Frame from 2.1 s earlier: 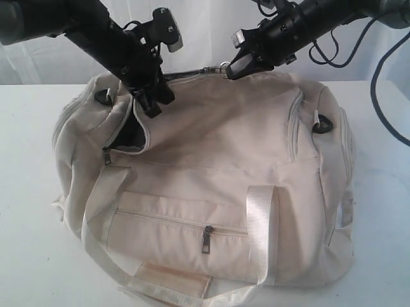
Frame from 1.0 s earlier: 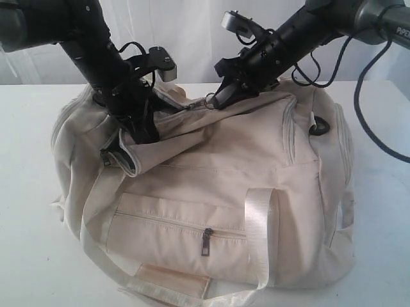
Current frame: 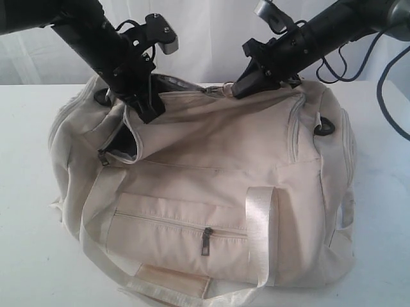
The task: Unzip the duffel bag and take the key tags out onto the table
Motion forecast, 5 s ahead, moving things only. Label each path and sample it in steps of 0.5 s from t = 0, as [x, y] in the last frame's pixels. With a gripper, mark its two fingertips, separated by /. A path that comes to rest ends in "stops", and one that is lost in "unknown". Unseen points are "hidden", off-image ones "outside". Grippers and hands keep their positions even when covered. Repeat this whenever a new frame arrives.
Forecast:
robot's left gripper: [171, 92]/[173, 94] [166, 75]/[168, 77] [156, 72]/[157, 74] [165, 110]/[166, 112] [164, 119]/[175, 132] [168, 103]/[182, 117] [168, 102]/[182, 117] [168, 102]/[182, 116] [168, 102]/[182, 116] [174, 108]/[176, 110] [177, 104]/[179, 105]
robot's right gripper: [233, 94]/[234, 94] [224, 71]/[224, 71] [251, 57]/[251, 57] [230, 95]/[230, 95] [211, 109]/[211, 109] [184, 108]/[192, 101] [175, 104]/[184, 99] [170, 101]/[180, 99] [175, 101]/[179, 101] [179, 104]/[180, 104] [192, 98]/[192, 98]

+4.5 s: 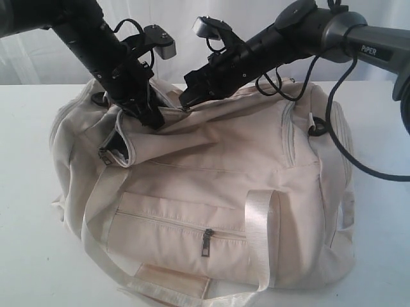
robot's left gripper: [174, 108]/[176, 110] [177, 104]/[179, 105] [174, 96]/[176, 98] [174, 102]/[176, 104] [173, 140]/[175, 142] [173, 141]/[175, 142] [173, 143]/[175, 144] [173, 142]/[175, 144] [175, 139]/[177, 141] [175, 138]/[177, 139] [168, 106]/[170, 108]
robot's right gripper: [179, 104]/[180, 104] [192, 98]/[192, 98] [215, 93]/[215, 93] [190, 98]/[198, 97] [167, 106]/[182, 106] [167, 129]/[187, 129] [171, 129]/[173, 129] [175, 114]/[176, 114] [217, 86]/[217, 86] [253, 80]/[253, 80] [289, 62]/[290, 62]

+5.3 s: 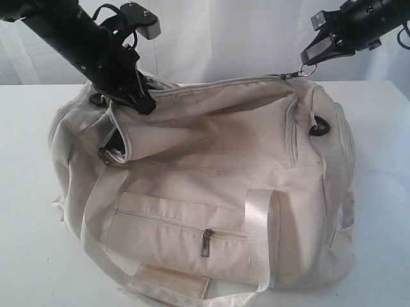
robot's left gripper: [164, 90]/[166, 91] [163, 89]/[165, 91] [162, 90]/[165, 92] [157, 92]/[167, 99] [195, 23]/[219, 38] [275, 51]/[298, 80] [284, 62]/[287, 65] [255, 59]/[258, 62] [253, 59]/[256, 62] stops
robot's right gripper: [300, 64]/[301, 64] [303, 87]/[303, 88] [302, 126]/[302, 126] [309, 111]/[309, 112] [311, 65]/[311, 65] [310, 65]/[310, 65] [310, 65]/[310, 65] [310, 76]/[310, 76] [305, 101]/[306, 101] [307, 105]/[308, 105] [288, 131]/[289, 131]

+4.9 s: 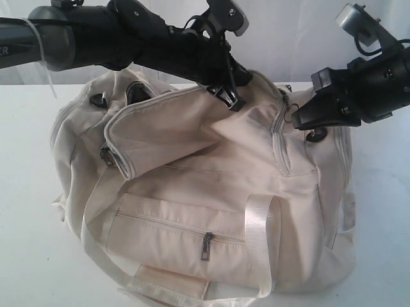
robot's left gripper: [253, 61]/[256, 63] [254, 90]/[257, 94] [271, 57]/[287, 95] [279, 56]/[291, 95] [288, 77]/[294, 103] [291, 84]/[293, 89] [274, 88]/[276, 92] [274, 72]/[277, 76] [264, 73]/[267, 77] stops
robot's right gripper: [290, 125]/[290, 125] [294, 139]/[295, 139] [299, 138]/[300, 138] [299, 140]/[300, 140] [299, 141]/[300, 141] [298, 144]/[299, 144] [299, 140]/[299, 140] [283, 124]/[299, 125] [272, 124]/[289, 127] [256, 126]/[273, 129] [260, 126]/[264, 127]

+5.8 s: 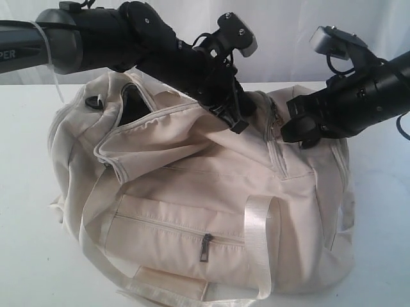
robot's left gripper: [261, 92]/[264, 95] [261, 93]/[264, 96] [261, 94]/[264, 97] [260, 95]/[263, 98] [253, 101]/[269, 119] [259, 78]/[276, 98] [268, 75]/[275, 82] [263, 76]/[281, 96] [276, 79]/[279, 82] [277, 87]/[280, 89] [276, 93]/[280, 95]
robot's right gripper: [280, 137]/[280, 137] [267, 125]/[291, 126] [258, 137]/[276, 138] [274, 132]/[276, 132] [279, 136]/[280, 136] [284, 139]/[286, 139] [285, 139]/[286, 139] [285, 139]/[286, 139] [284, 139]/[286, 139] [282, 142]/[283, 142] [281, 155]/[282, 155]

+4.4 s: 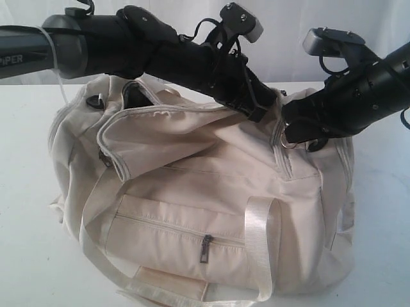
robot's left gripper: [277, 84]/[280, 86] [276, 93]/[280, 95] [266, 80]/[269, 81] [256, 79]/[259, 80] [265, 93]/[268, 94] [241, 127]/[244, 128] [246, 262]/[249, 267] [270, 255]/[299, 282] [215, 119]/[217, 120] [229, 96]/[231, 97] [208, 122]/[235, 141]
robot's right gripper: [283, 141]/[284, 141] [280, 150]/[281, 150] [281, 161]/[282, 161] [287, 168]/[288, 168] [290, 218]/[304, 212] [297, 125]/[328, 116] [301, 134]/[332, 124] [300, 135]/[331, 125] [301, 135]/[331, 126] [383, 117]/[383, 117] outside

